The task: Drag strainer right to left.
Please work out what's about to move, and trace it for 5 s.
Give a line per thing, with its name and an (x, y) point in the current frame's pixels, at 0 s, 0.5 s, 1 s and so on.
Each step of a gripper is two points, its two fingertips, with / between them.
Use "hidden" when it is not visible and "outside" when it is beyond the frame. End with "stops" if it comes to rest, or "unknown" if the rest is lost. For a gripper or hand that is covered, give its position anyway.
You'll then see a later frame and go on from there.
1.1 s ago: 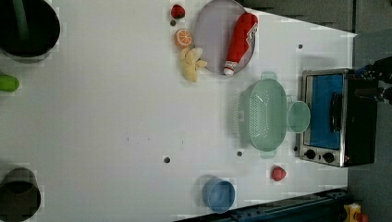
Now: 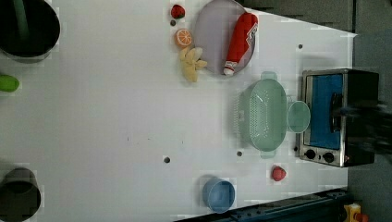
green oval strainer: (263, 115) (263, 115) (263, 115) (260, 118) (249, 120) (230, 120) (212, 120) (197, 117) (182, 120) (171, 122) (161, 123)
black robot gripper: (334, 112)/(346, 142) (274, 117)/(283, 143) (253, 110)/(258, 137) (244, 110)/(245, 138) (233, 113)/(232, 140) (216, 113)/(214, 141) (195, 113)/(195, 141) (179, 111)/(178, 140) (162, 112)/(161, 145) (149, 113)/(149, 146) (137, 114)/(138, 146)

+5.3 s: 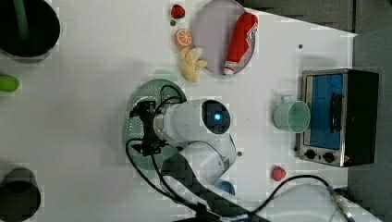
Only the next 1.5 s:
black robot gripper: (130, 115)/(132, 147) (170, 98)/(184, 130) (321, 58)/(333, 93) outside

